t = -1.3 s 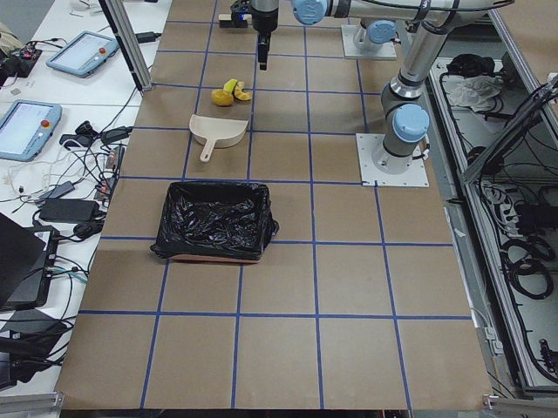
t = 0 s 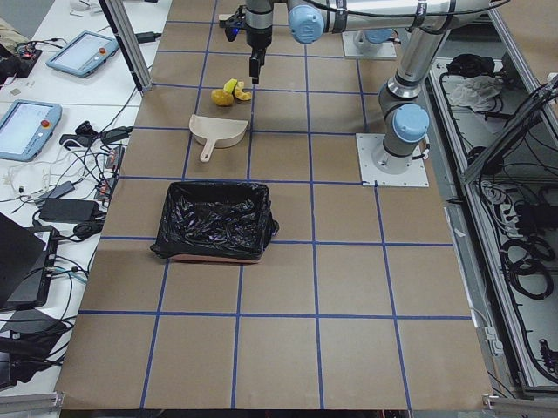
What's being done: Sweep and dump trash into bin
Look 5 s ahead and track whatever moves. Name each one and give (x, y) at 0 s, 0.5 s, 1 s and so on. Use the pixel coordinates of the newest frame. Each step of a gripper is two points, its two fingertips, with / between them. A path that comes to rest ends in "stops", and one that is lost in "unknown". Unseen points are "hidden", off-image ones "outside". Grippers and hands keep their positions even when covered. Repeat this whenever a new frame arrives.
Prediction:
robot's left gripper: (255, 85)/(260, 68) (237, 101)/(254, 87) (224, 115)/(249, 108) (210, 126)/(235, 125) (199, 143)/(223, 144) (198, 153)/(222, 153) (198, 153)/(221, 154) (197, 154)/(220, 155) (198, 153)/(219, 153) stops
robot's right gripper: outside outside outside (263, 6)/outside (264, 15)/(263, 6) (264, 20)/(263, 11) (265, 21)/(263, 13) (265, 21)/(264, 15) (264, 19)/(264, 17) (261, 19)/(261, 16) (257, 30)/(258, 27)

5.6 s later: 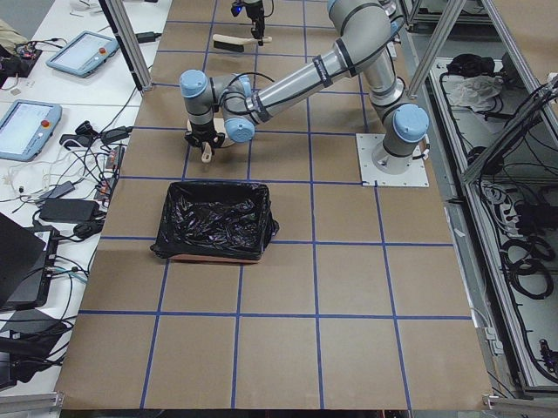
hand brush with black bristles: (235, 42) (241, 54) (244, 63) (243, 70) (242, 77) hidden hidden hidden hidden hidden hidden
robot's right gripper: (261, 48)/(262, 45) (268, 60)/(270, 57) (273, 68)/(275, 65) (273, 74)/(274, 71) (269, 81)/(270, 78) (267, 88)/(268, 85) (262, 99)/(264, 96) (262, 109)/(263, 106) (258, 113)/(260, 111) (256, 108)/(258, 106) (262, 98)/(265, 95)

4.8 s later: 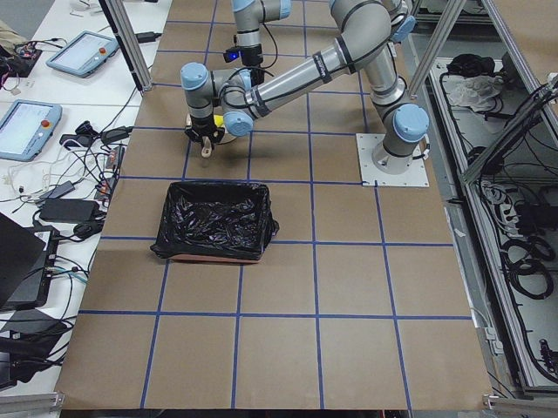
hand brush with black bristles: hidden hidden (254, 99) (258, 103) (261, 107) (264, 111) hidden hidden hidden hidden (240, 65)
robot's right gripper: (258, 103)/(260, 100) (268, 95)/(270, 92) (280, 94)/(284, 90) (292, 101)/(296, 98) (291, 111)/(295, 108) (286, 116)/(290, 113) (275, 113)/(279, 111) (267, 118)/(271, 116) (262, 109)/(267, 107) (268, 92)/(273, 90) (259, 70)/(263, 68)

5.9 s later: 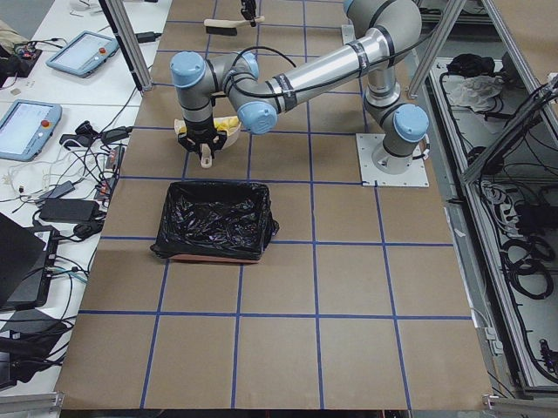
beige dustpan: (208, 135) (214, 159) (219, 183) (237, 213) (242, 219) (246, 223) (249, 225) (249, 225) (248, 227) (247, 230) (244, 229)
hand brush with black bristles: (228, 25) (231, 16) (235, 7) (237, 14) (237, 15) (236, 16) (236, 17) (235, 18) (237, 19) stops
yellow-orange potato: (192, 132) (196, 159) (200, 186) (217, 218) (222, 222) (225, 224) (227, 226) hidden hidden hidden hidden
yellow and green sponge: (210, 125) hidden hidden (232, 207) (238, 209) (244, 210) (249, 210) (250, 207) (250, 210) (249, 213) hidden
curved pale yellow bread piece: (228, 125) (234, 144) (240, 164) (258, 190) (263, 197) (267, 202) (270, 207) (272, 211) (268, 215) (264, 218) hidden
robot's left gripper: (203, 158)/(213, 157) (212, 181)/(223, 179) (228, 211)/(239, 208) (251, 243)/(261, 238) (261, 253)/(272, 247) (252, 251)/(264, 246) (243, 250)/(255, 247) (237, 248)/(249, 246) (233, 248)/(245, 247) (228, 249)/(241, 248) (225, 248)/(237, 246)
robot's right gripper: (254, 30)/(256, 26) (258, 12)/(258, 8) (261, 8)/(261, 5) (262, 15)/(262, 12) (261, 16)/(261, 13) (260, 17)/(261, 14) (260, 19)/(260, 16) (259, 19)/(260, 16) (258, 19)/(258, 13) (254, 8)/outside outside

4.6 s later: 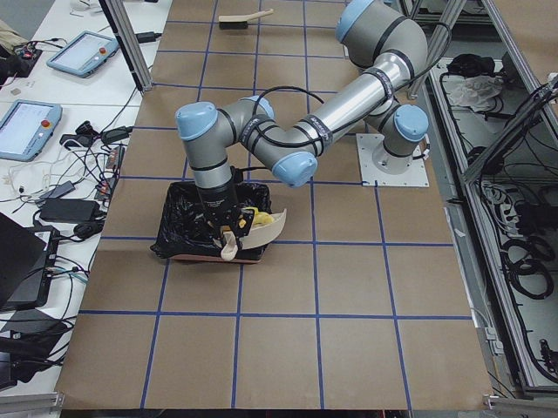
beige dustpan: (247, 231) (243, 229) (239, 226) (235, 223) (231, 214) (219, 188) (209, 159) (200, 130) (201, 124) (206, 126) (211, 128)
yellow and green sponge: (249, 214) hidden hidden hidden (235, 233) stops
curved pale yellow bread piece: (262, 219) hidden hidden hidden hidden (241, 219) stops
robot's left gripper: (227, 250)/(240, 249) (222, 245)/(235, 243) (217, 240)/(230, 238) (214, 233)/(226, 232) (208, 226)/(220, 226) (194, 203)/(206, 205) (181, 156)/(192, 157) (190, 142)/(199, 143) (195, 145)/(203, 146) (196, 147)/(205, 147) (201, 148)/(210, 148)
robot's right gripper: (253, 1)/outside outside outside outside outside stops

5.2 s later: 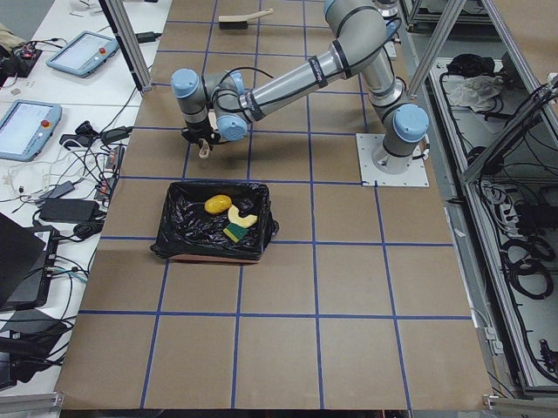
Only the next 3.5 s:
robot's left gripper: (203, 148)/(211, 149) (203, 148)/(213, 148) (195, 131)/(216, 131) (203, 105)/(226, 100) (223, 82)/(236, 68) (246, 73)/(248, 54) (252, 74)/(252, 55) (253, 73)/(253, 54)

